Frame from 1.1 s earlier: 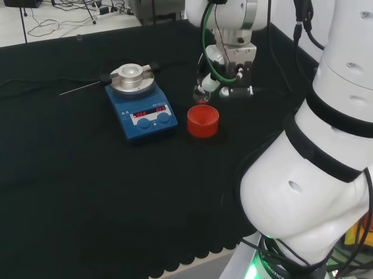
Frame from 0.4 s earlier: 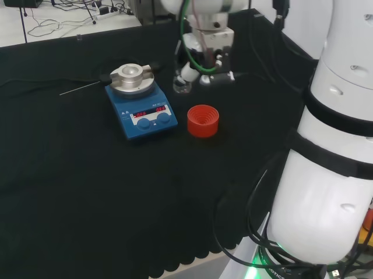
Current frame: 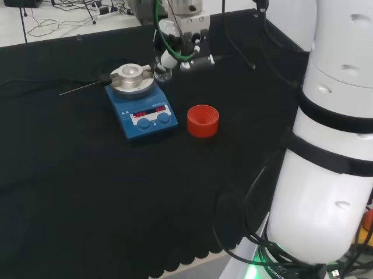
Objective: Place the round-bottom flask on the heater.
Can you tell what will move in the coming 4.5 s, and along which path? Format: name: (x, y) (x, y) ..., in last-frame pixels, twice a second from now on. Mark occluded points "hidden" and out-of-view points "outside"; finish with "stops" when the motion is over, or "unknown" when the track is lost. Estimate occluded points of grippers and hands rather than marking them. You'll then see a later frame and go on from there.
round-bottom glass flask: (164, 69) (163, 45) (142, 47) (138, 52) (136, 56) (133, 60) (133, 61) stops
robot's hand: (159, 62) (156, 36) (136, 38) (132, 44) (128, 46) (126, 51) (124, 53) (124, 54) (125, 55) (123, 52)

